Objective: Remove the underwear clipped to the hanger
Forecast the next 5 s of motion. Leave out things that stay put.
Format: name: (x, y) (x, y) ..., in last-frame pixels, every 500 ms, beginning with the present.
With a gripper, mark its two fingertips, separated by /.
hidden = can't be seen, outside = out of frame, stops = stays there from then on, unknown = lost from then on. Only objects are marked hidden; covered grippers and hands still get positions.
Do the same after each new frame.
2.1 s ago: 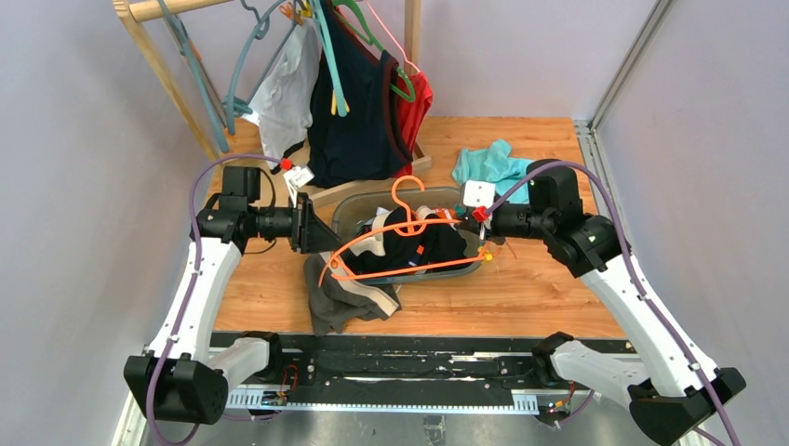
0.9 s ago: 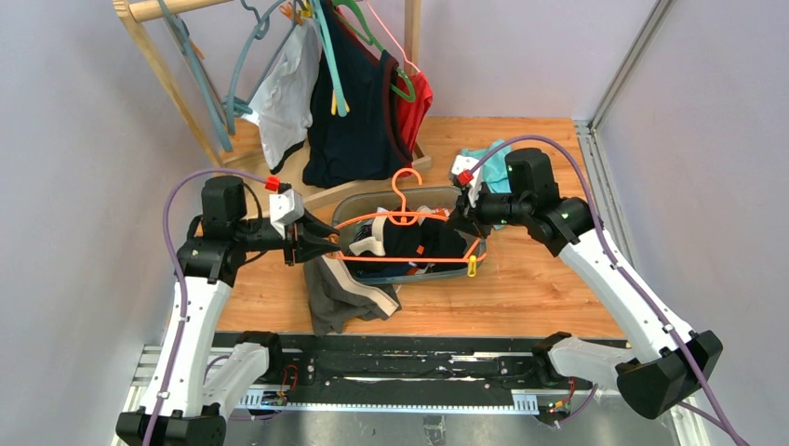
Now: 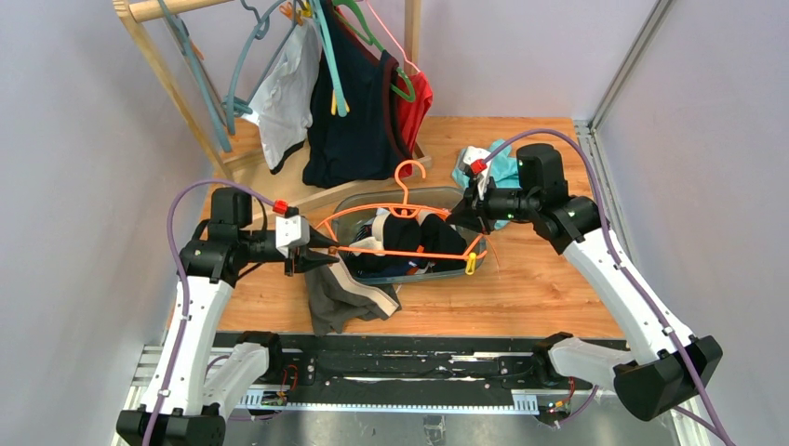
orange clip hanger: (403, 225) (403, 229) (403, 230) (403, 230) (404, 234) (403, 238) (393, 240) (390, 238) (390, 238) (383, 238) (367, 231)
robot's left gripper: (339, 247)/(340, 259) (339, 242)/(339, 253) (338, 242)/(339, 254) (338, 246)/(339, 257) (337, 234)/(339, 268) (331, 221)/(337, 256) (330, 222)/(341, 240) (340, 239)/(344, 247) (342, 245)/(343, 247) (335, 245)/(336, 247) (318, 239)/(320, 242)

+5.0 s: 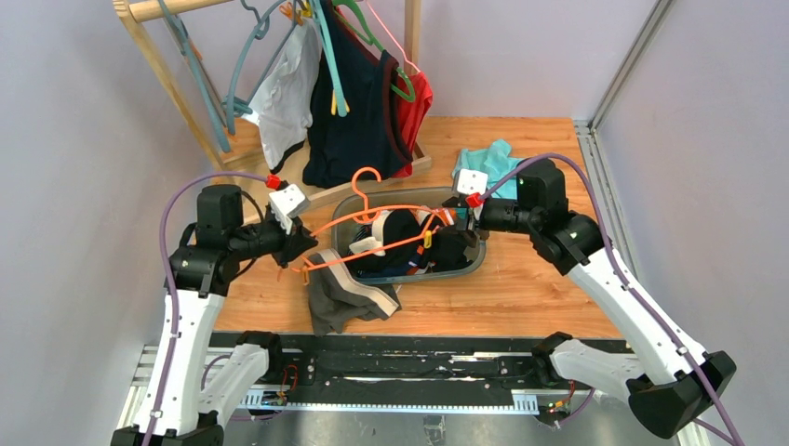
orange clip hanger: (366, 230) (333, 215) (294, 193) (269, 172) (244, 150) (223, 123) (242, 106) (215, 104) (162, 121) (156, 121) (168, 109)
robot's left gripper: (316, 238)/(318, 241) (284, 226)/(287, 229) (245, 216)/(249, 219) (220, 203)/(225, 205) (194, 187)/(199, 188) (175, 161)/(181, 162) (195, 128)/(200, 129) (165, 138)/(171, 139) (113, 163)/(119, 163) (113, 160)/(120, 160) (121, 141)/(127, 142)

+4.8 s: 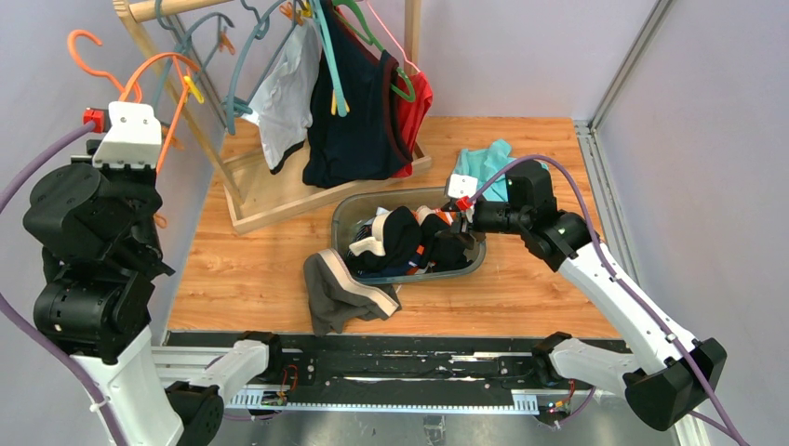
orange clip hanger: (148, 123) (209, 80) (225, 57) (230, 51) (223, 56) (224, 59) (225, 62) (224, 64) (220, 65) stops
blue-grey hanger with orange clips: (182, 71) (187, 71) (203, 68) (198, 65) (192, 66) (186, 68) (183, 68) (181, 68) (183, 68) stops
robot's left gripper: (107, 160)/(113, 160) (159, 106)/(165, 107) (176, 59)/(181, 61) (187, 51)/(192, 53) (169, 64)/(174, 66) (183, 67)/(187, 69) (186, 79)/(190, 81) (172, 84)/(195, 94) (156, 109)/(196, 122) (239, 165)/(273, 185) (297, 248)/(313, 272)
robot's right gripper: (436, 233)/(440, 210) (435, 233)/(439, 211) (434, 235)/(438, 212) (433, 237)/(436, 214) (430, 243)/(432, 220) (428, 245)/(430, 222) stops

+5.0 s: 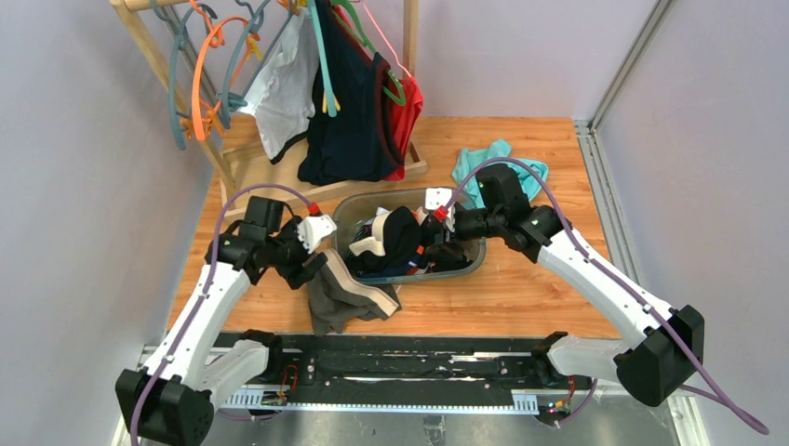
dark grey underwear with beige waistband: (345, 293) (345, 293) (342, 291) (341, 236) (349, 226) (361, 248) stops
robot's left gripper: (298, 252)/(313, 276) (306, 260)/(319, 281) (310, 269)/(310, 270) (325, 203)/(326, 204) (356, 191)/(356, 191) (354, 242)/(359, 250) (331, 195)/(348, 221) (256, 129)/(295, 153) (221, 81)/(264, 94) (218, 79)/(260, 89) (234, 78)/(266, 86)

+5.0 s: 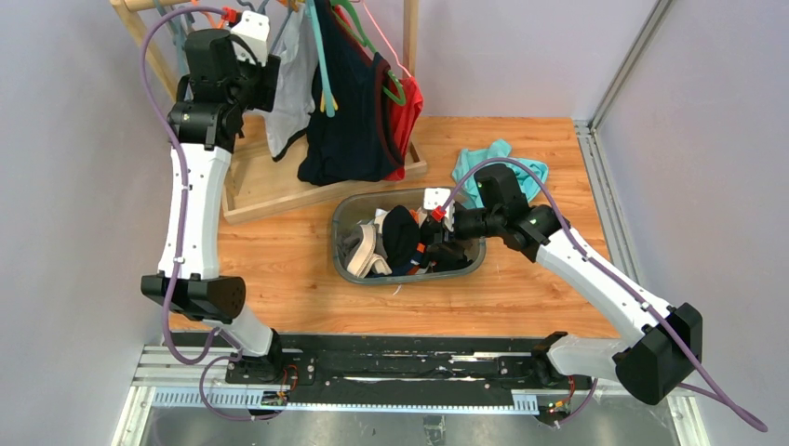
white underwear with black trim: (288, 85) (299, 85) (294, 86) (280, 95) (265, 95) (267, 96) (281, 145) (310, 212) (347, 259) (375, 271) (383, 284)
blue-grey hanger with orange clips: (264, 53) (274, 54) (272, 54) (258, 59) (248, 59) (245, 58) (266, 103) (308, 168) (356, 214) (385, 236) (392, 250)
teal hanger with yellow clips: (320, 51) (325, 49) (319, 50) (308, 50) (330, 48) (329, 48) (328, 47) (336, 44) (336, 43) (330, 47) (324, 49)
robot's left gripper: (235, 78)/(266, 86) (255, 78)/(276, 83) (264, 85)/(271, 87) (239, 75)/(246, 75) (233, 69)/(239, 70) (229, 71)/(236, 71) (218, 125)/(225, 126) (249, 198)/(254, 202) (300, 239)/(303, 245) (317, 242)/(318, 249) (331, 245)/(331, 252)
robot's right gripper: (427, 248)/(429, 226) (427, 248)/(429, 227) (427, 248)/(429, 227) (427, 248)/(429, 227) (427, 249)/(429, 227) (427, 248)/(429, 227) (427, 249)/(429, 227) (430, 245)/(433, 223) (464, 205)/(475, 189) (474, 201)/(484, 181) (463, 245)/(465, 225)

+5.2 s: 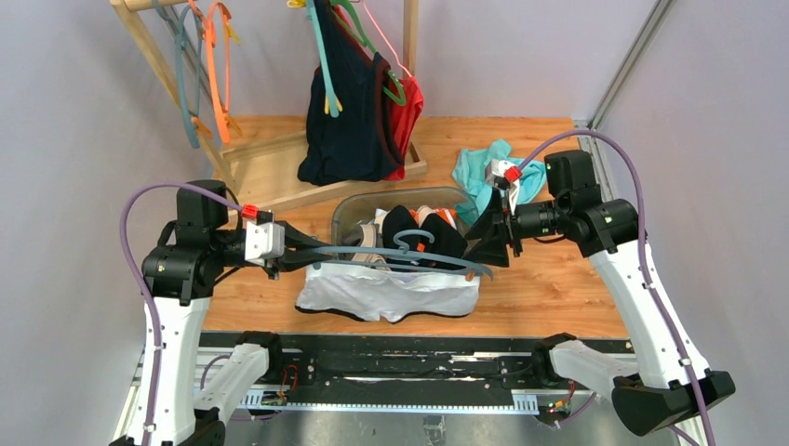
orange clip hanger: (218, 68) (219, 67) (221, 65) (223, 63) (225, 62) (231, 59) stops
white underwear with black trim: (387, 291) (386, 288) (383, 290) (364, 297) (345, 304) (345, 304) (346, 304) (346, 304) (349, 305) stops
blue-grey hanger with orange clips: (189, 70) (192, 69) (197, 67) (199, 66) stops
robot's left gripper: (334, 248)/(334, 254) (335, 249)/(335, 255) (336, 248)/(336, 254) (336, 249)/(336, 255) (336, 250)/(336, 256) (337, 248)/(337, 253) (338, 243)/(338, 249) (337, 243)/(337, 248) (337, 232)/(337, 267) (334, 227)/(338, 260) (332, 235)/(341, 253)
robot's right gripper: (463, 257)/(464, 237) (467, 266)/(468, 248) (467, 272)/(467, 257) (467, 266)/(467, 262) (467, 263)/(467, 246) (469, 246)/(470, 224) (450, 265)/(448, 240) (440, 258)/(439, 254) (449, 256)/(449, 253) (457, 263)/(457, 260) (458, 263)/(457, 259)

